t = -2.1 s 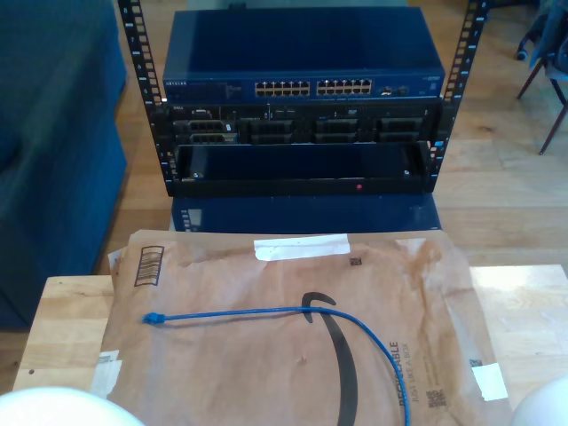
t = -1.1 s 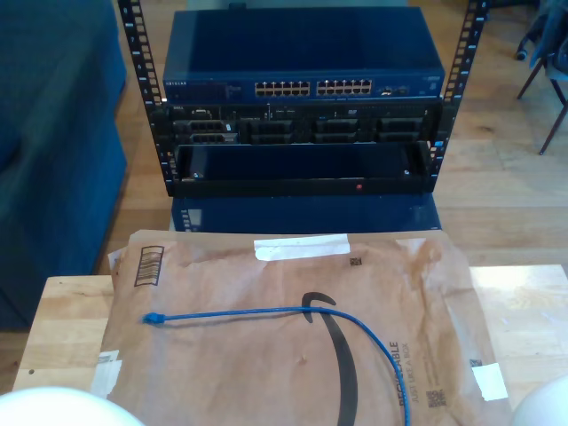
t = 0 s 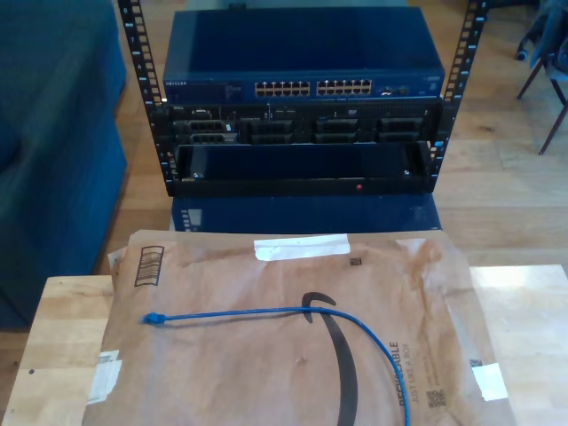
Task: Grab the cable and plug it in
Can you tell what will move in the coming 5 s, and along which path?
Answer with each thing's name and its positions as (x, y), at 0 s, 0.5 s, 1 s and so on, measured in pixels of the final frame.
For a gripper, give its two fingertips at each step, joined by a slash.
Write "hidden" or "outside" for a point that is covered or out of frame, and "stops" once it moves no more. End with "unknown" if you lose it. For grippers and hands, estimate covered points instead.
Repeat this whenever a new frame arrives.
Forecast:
blue ethernet cable: (306, 310) (306, 310) (306, 310) (306, 310) (306, 310) (306, 310) (306, 310) (306, 310) (306, 310) (306, 308) (386, 277)
right gripper: outside outside outside (404, 205)/(398, 150) (293, 236)/(296, 187) (204, 283)/(205, 243) (169, 319)/(171, 286) (168, 340)/(170, 308) (171, 343)/(172, 311) (171, 322)/(171, 311) (246, 226)/(246, 217)

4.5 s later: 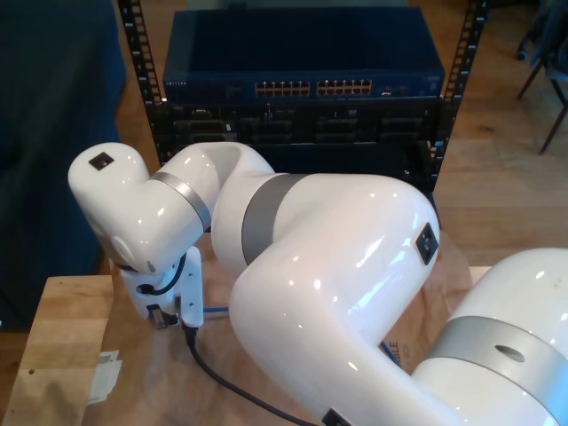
blue ethernet cable: (306, 308) (386, 277) (457, 262) (516, 254) (526, 252) (525, 257) (499, 244) (482, 238) (466, 233) (452, 226) (444, 222)
left gripper: outside (30, 352)/(47, 296) (149, 280)/(164, 228) (238, 231)/(253, 177) (290, 145)/(307, 86) (319, 76)/(344, 10) (324, 83)/(350, 18) (333, 82)/(358, 17) (342, 82)/(367, 15) (346, 82)/(370, 15) (344, 71)/(367, 6)
right gripper: (171, 322)/(171, 311) (246, 226)/(246, 217) (367, 172)/(368, 157) (449, 132)/(450, 115) (461, 130)/(461, 111) (460, 146)/(460, 127) (439, 125)/(439, 106) (420, 110)/(421, 92) (401, 96)/(402, 78) (388, 78)/(390, 60) (375, 71)/(377, 52)

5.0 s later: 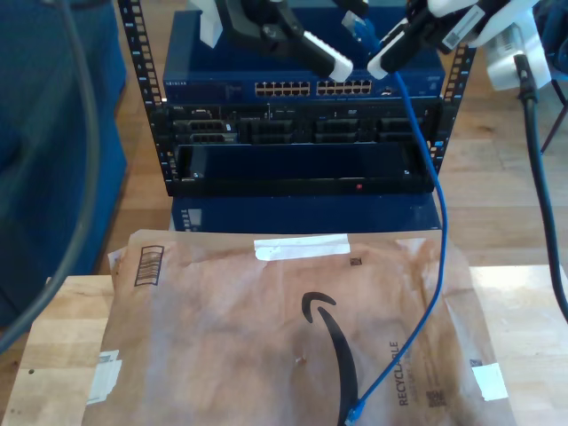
blue ethernet cable: (444, 222) (446, 224) (447, 224) (449, 224) (442, 224) (435, 224) (436, 224) (435, 228) (437, 234) (439, 238) (440, 240)
left gripper: (344, 71)/(367, 6) (354, 62)/(366, 24) (354, 58)/(363, 26) (356, 46)/(365, 25) (355, 46)/(364, 25) (355, 45)/(364, 25) (355, 48)/(364, 26) (355, 56)/(364, 31) (343, 73)/(349, 47) (332, 85)/(341, 59) (329, 88)/(341, 62)
right gripper: (375, 71)/(377, 52) (372, 75)/(374, 56) (372, 77)/(374, 58) (373, 80)/(375, 60) (373, 80)/(375, 61) (374, 81)/(375, 61) (375, 80)/(376, 61) (372, 84)/(373, 65) (368, 96)/(368, 77) (364, 107)/(364, 88) (361, 111)/(362, 91)

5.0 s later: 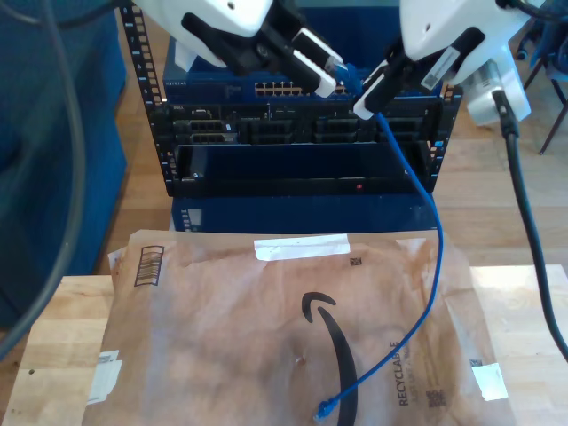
blue ethernet cable: (440, 240) (442, 241) (443, 241) (443, 241) (442, 233) (440, 218) (444, 207) (441, 209) (450, 208) (459, 207) (468, 206)
left gripper: (329, 88)/(341, 62) (331, 86)/(342, 61) (332, 85)/(343, 63) (334, 86)/(344, 67) (328, 70)/(337, 54) (316, 44)/(324, 29) (271, 0)/(277, 0) (273, 0)/(277, 0) (283, 0)/(287, 0) (289, 0)/(292, 0) (295, 0)/(298, 0)
right gripper: (361, 111)/(362, 91) (361, 114)/(361, 95) (360, 116)/(361, 97) (360, 118)/(361, 98) (376, 77)/(375, 62) (404, 9)/(399, 0) outside (297, 45)/(310, 0) (272, 50)/(287, 0) (268, 32)/(282, 0) (264, 13)/(277, 0)

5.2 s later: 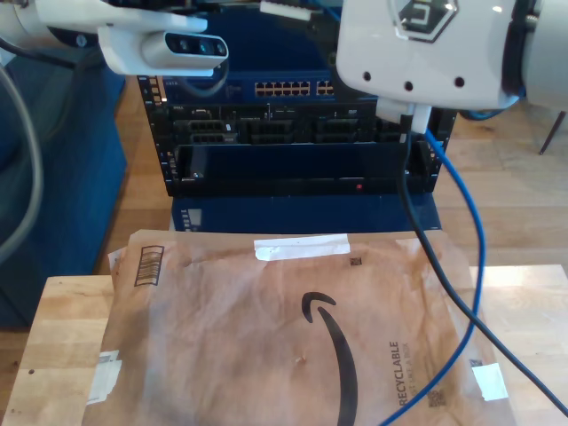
blue ethernet cable: (471, 206) (477, 205) (469, 204) (501, 198) (564, 185) (564, 214) (557, 265) (559, 288) (557, 254) (555, 220) (557, 248)
left gripper: (297, 0)/(300, 0) (299, 2)/(301, 0) (274, 1)/(278, 0) (174, 89)/(182, 71) (35, 236)/(48, 189) outside outside outside outside outside outside
right gripper: (262, 6)/(275, 0) (265, 2)/(274, 0) (254, 0)/(260, 0) (336, 65)/(338, 61) (487, 174)/(484, 162) (507, 222)/(502, 211) (485, 267)/(480, 257) (485, 291)/(479, 281) (487, 243)/(483, 231) (489, 194)/(487, 181) (472, 174)/(471, 161)

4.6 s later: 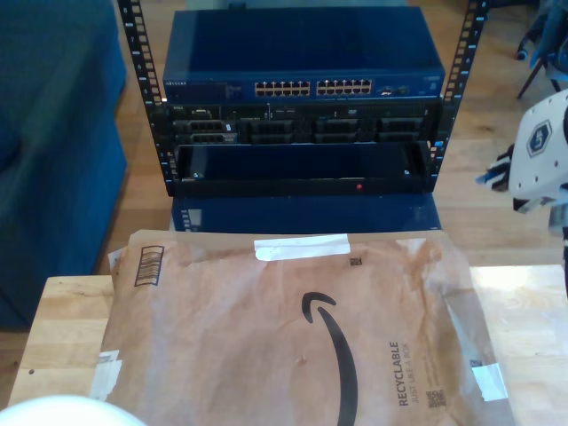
blue ethernet cable: (555, 213) (557, 257) (556, 290) (542, 276) (528, 262) (503, 244) (485, 236) (475, 242) stops
right gripper: (489, 185)/(488, 171) (467, 171)/(467, 159) (447, 157)/(447, 146) (430, 145)/(434, 130) (413, 132)/(422, 114) (386, 102)/(394, 91) (371, 89)/(379, 84) (373, 96)/(380, 95) (372, 94)/(379, 93) (375, 88)/(382, 86) (371, 89)/(378, 87)

